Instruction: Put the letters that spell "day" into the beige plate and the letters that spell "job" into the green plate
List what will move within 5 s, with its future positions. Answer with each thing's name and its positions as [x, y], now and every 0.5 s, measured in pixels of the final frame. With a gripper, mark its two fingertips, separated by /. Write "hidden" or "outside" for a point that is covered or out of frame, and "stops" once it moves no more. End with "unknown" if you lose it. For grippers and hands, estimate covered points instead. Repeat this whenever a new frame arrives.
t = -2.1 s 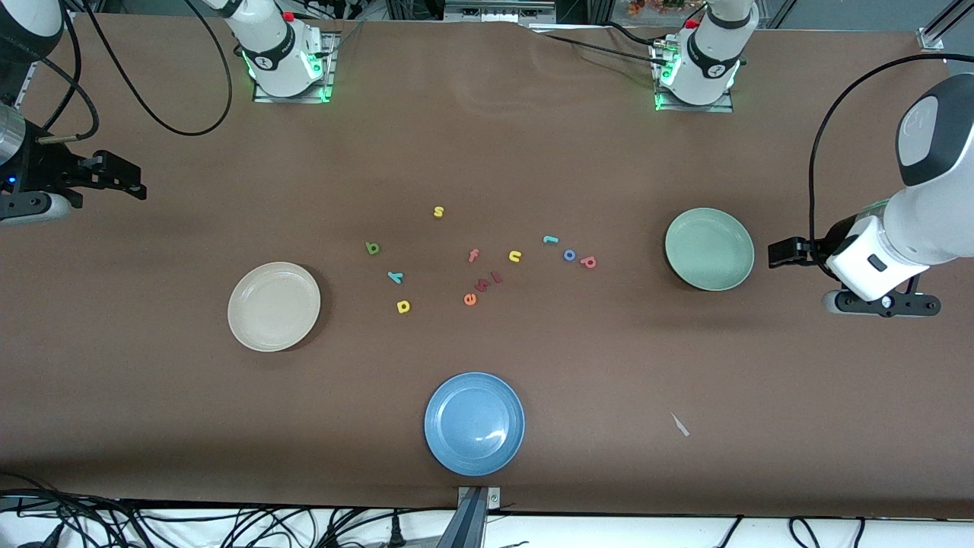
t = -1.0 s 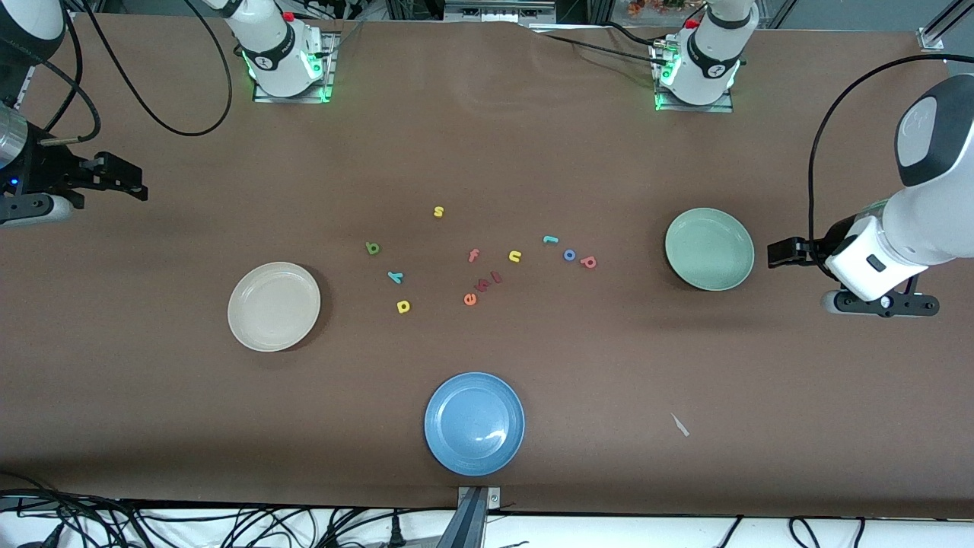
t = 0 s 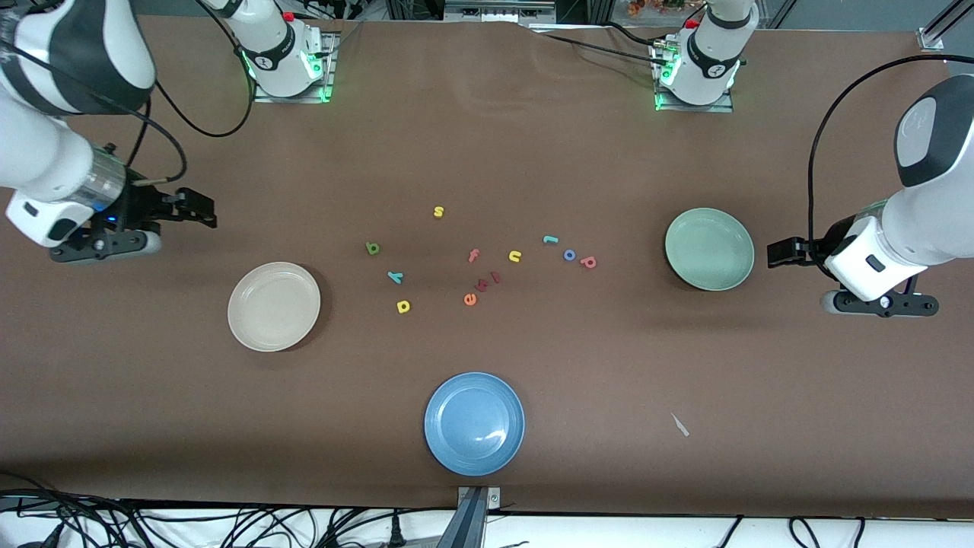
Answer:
robot's right gripper: [163, 231]/[214, 223] [177, 234]/[228, 226] [150, 209]/[201, 200] [139, 206]/[191, 196] stops

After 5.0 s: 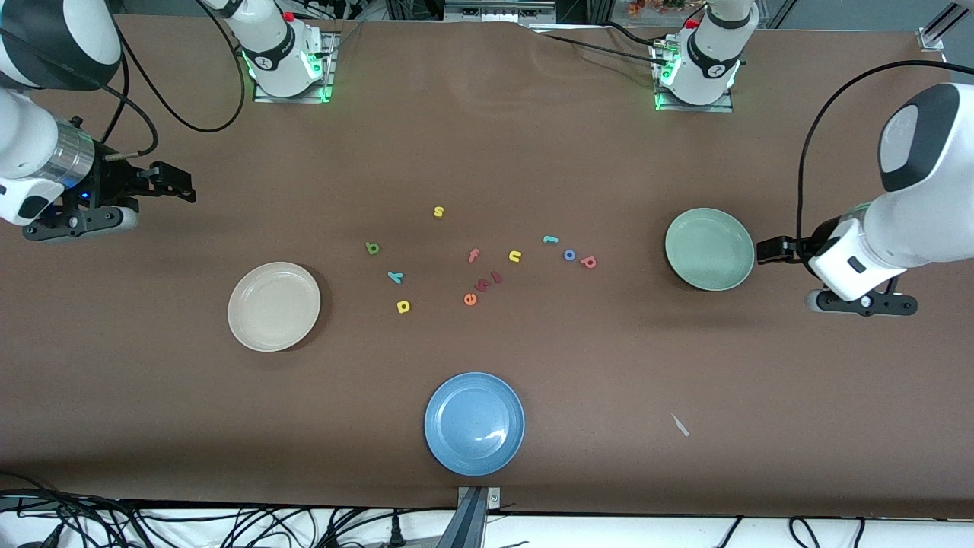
red letter b: [587, 262] hidden hidden hidden hidden hidden hidden hidden hidden hidden [727, 257]
robot's left gripper: [761, 258]/[816, 261] [673, 257]/[719, 246] [608, 260]/[642, 236] [579, 275]/[606, 249] [574, 273]/[592, 255] [578, 270]/[587, 261] [625, 262]/[636, 256] [713, 255]/[725, 251] [725, 256]/[738, 253] [687, 258]/[721, 249] [594, 254]/[629, 234]
robot's right gripper: [140, 207]/[192, 197] [168, 229]/[218, 220] [255, 245]/[302, 239] [318, 263]/[361, 250] [342, 269]/[380, 254] [350, 260]/[386, 244] [353, 255]/[386, 239] [356, 254]/[386, 240] [363, 253]/[380, 245] [366, 253]/[376, 248] [302, 262]/[314, 256]

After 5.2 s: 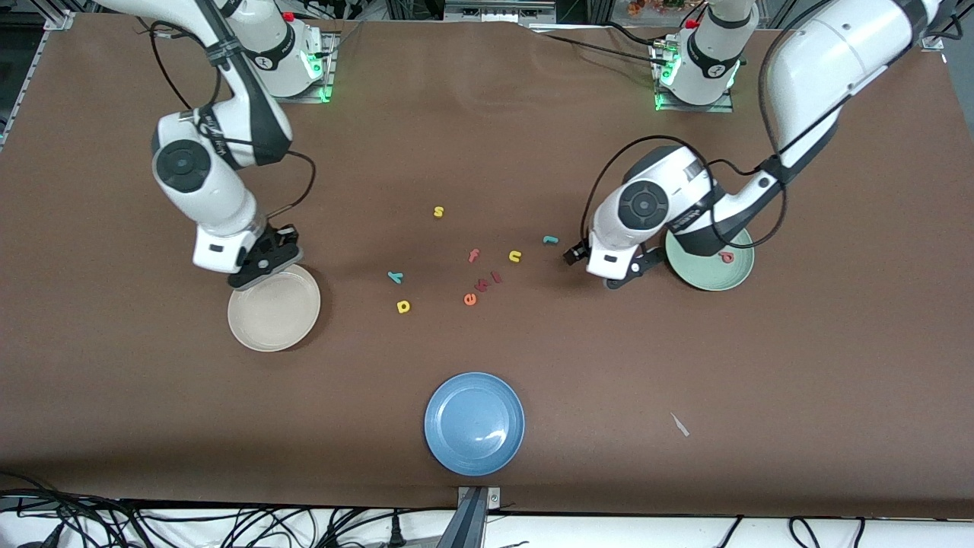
robot's left gripper: [574, 255]/[608, 234] [555, 258]/[583, 240] [556, 259]/[576, 246] [559, 257]/[568, 252] [603, 258]/[612, 252] [695, 251]/[705, 247] [708, 246]/[724, 243] [663, 248]/[702, 235] [566, 236]/[600, 217] [532, 242]/[559, 218] [538, 246]/[555, 231]
robot's right gripper: [271, 270]/[283, 263] [260, 288]/[277, 279] [273, 288]/[302, 275] [350, 281]/[380, 273] [381, 280]/[410, 278] [382, 279]/[411, 278] [384, 278]/[409, 277] [388, 279]/[403, 279] [370, 276]/[385, 275] [277, 293]/[294, 289] [272, 292]/[299, 285]

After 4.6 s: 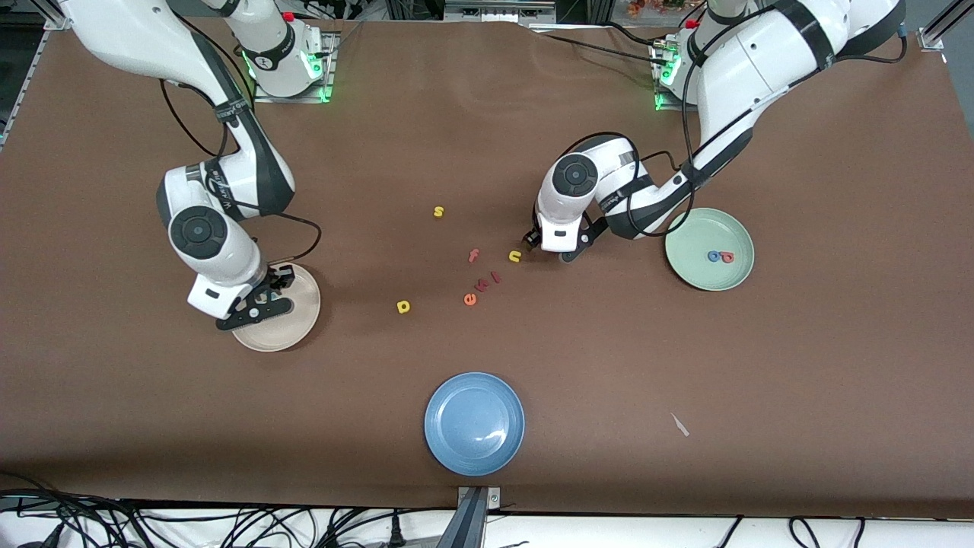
yellow letter d: [403, 306] [403, 306] [403, 306] [403, 306] hidden hidden hidden hidden [281, 305] [288, 307] [294, 309]
robot's left gripper: [533, 242]/[557, 220] [540, 246]/[553, 234] [551, 249]/[555, 246] [627, 246]/[631, 244] [696, 249]/[701, 247] [698, 254]/[715, 249] [714, 268]/[761, 257] [702, 281]/[753, 269] [710, 277]/[764, 273] [752, 273]/[805, 272] [773, 288]/[824, 287]
robot's right gripper: [261, 296]/[278, 291] [283, 289]/[312, 282] [360, 289]/[390, 283] [380, 310]/[408, 302] [391, 312]/[418, 302] [397, 312]/[416, 305] [400, 312]/[410, 308] [322, 311]/[335, 306] [259, 305]/[285, 296] [232, 307]/[276, 296] [198, 271]/[248, 260]

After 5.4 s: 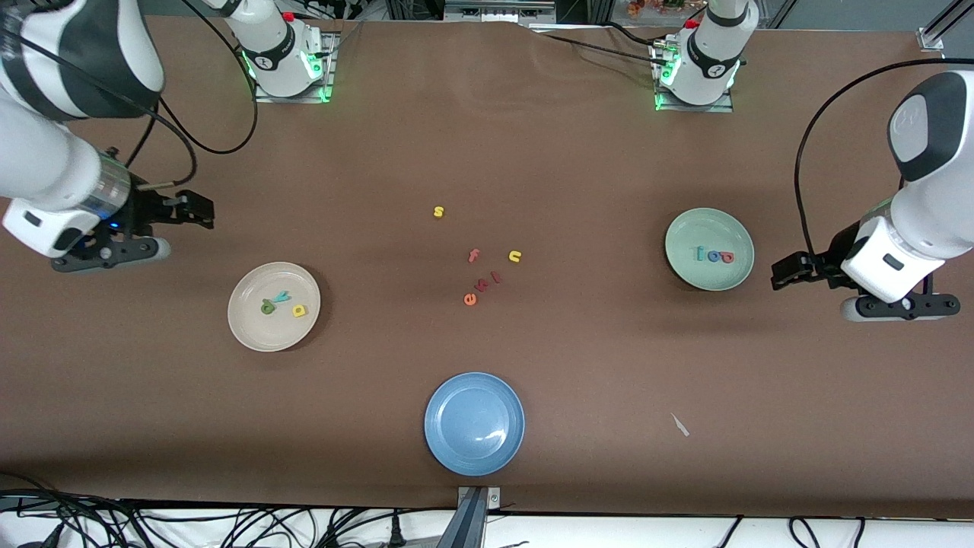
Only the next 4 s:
robot's left gripper: [776, 284]/[828, 283] [796, 270]/[854, 275] [803, 265]/[861, 270] [808, 264]/[868, 270] stops
robot's right gripper: [153, 233]/[208, 223] [117, 187]/[178, 184] [120, 190]/[180, 187] stops

